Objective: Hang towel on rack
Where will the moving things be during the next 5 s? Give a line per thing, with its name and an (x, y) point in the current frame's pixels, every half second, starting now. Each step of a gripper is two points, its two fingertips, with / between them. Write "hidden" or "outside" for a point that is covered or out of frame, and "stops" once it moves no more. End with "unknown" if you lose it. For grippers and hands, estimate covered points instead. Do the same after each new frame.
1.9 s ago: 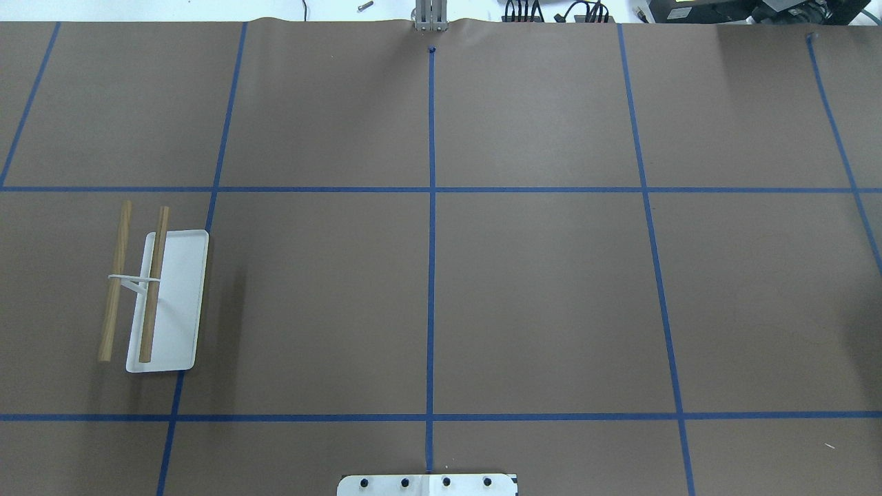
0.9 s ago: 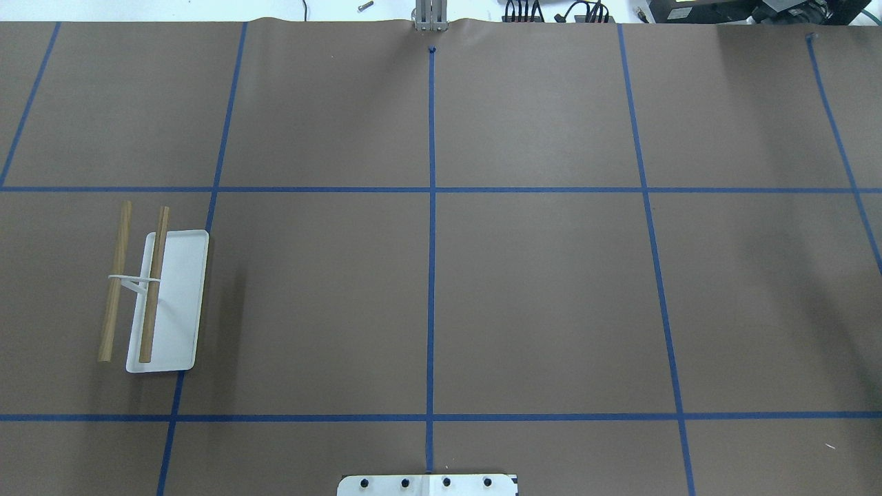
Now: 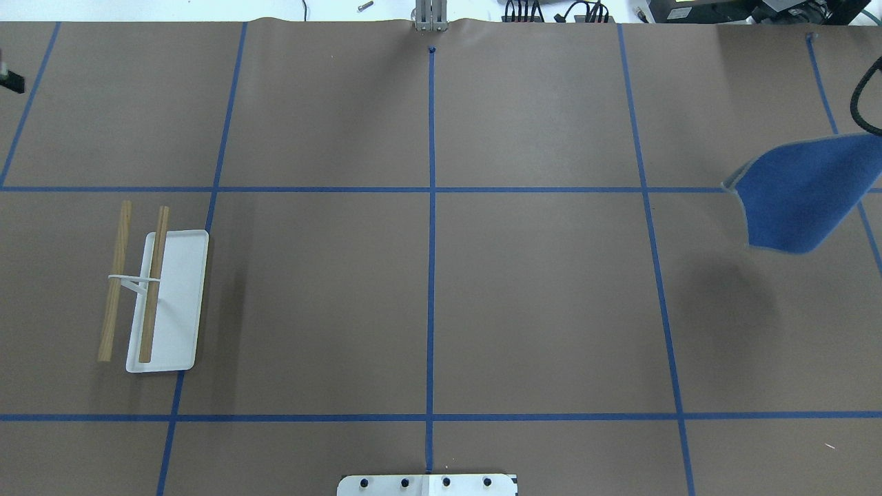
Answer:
blue and grey towel: (805, 187) (682, 183) (585, 158) (514, 150) (446, 156) (431, 152) (439, 154) (436, 154) (424, 161) (397, 179) (342, 206)
robot's left gripper: outside/(26, 87) (138, 98)/(189, 59) (265, 135)/(311, 80) (359, 172)/(389, 110) (392, 144)/(412, 76) (399, 133)/(415, 63) (407, 125)/(417, 71) (414, 101)/(414, 100) (413, 102)/(413, 102) (389, 119)/(389, 119) (304, 166)/(304, 165)
robot's right gripper: outside (753, 105)/(754, 105) (616, 84)/(617, 84) (505, 74)/(506, 74) (449, 85)/(450, 85) (439, 84)/(440, 84) (437, 83)/(438, 83) (438, 82)/(439, 83) (437, 80)/(453, 89) (452, 76)/(516, 108) (500, 90)/(568, 119)

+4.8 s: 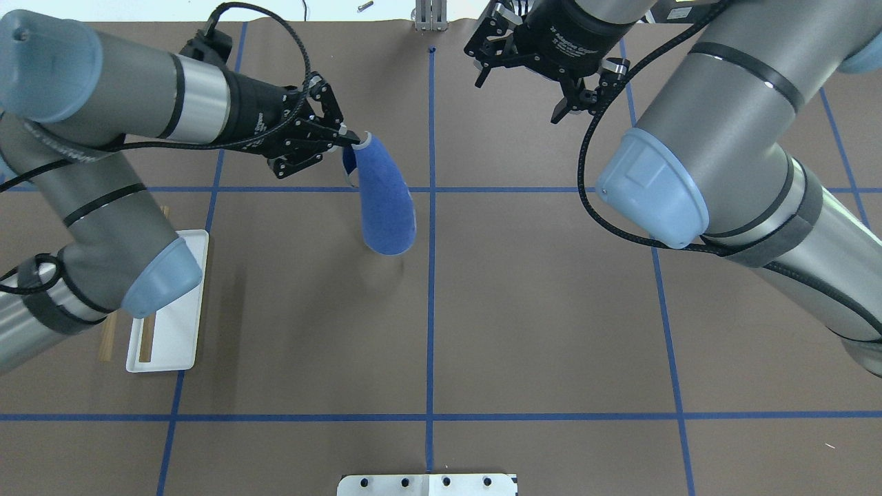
blue and grey towel: (383, 197) (301, 215) (219, 233) (159, 240) (138, 234) (142, 236) (147, 236) (152, 237) stops
robot's left gripper: (355, 139)/(355, 139) (237, 187)/(238, 187) (143, 208)/(143, 208) (56, 197)/(56, 197) (21, 211)/(21, 211) (4, 233)/(16, 208) outside outside outside outside outside
robot's right gripper: (481, 83)/(549, 115) (509, 89)/(577, 118) (555, 82)/(622, 106) (582, 76)/(648, 97) (600, 85)/(666, 102) (611, 87)/(677, 103) (641, 93)/(706, 105) (712, 112)/(778, 113) (804, 133)/(868, 126) (868, 177)/outside outside

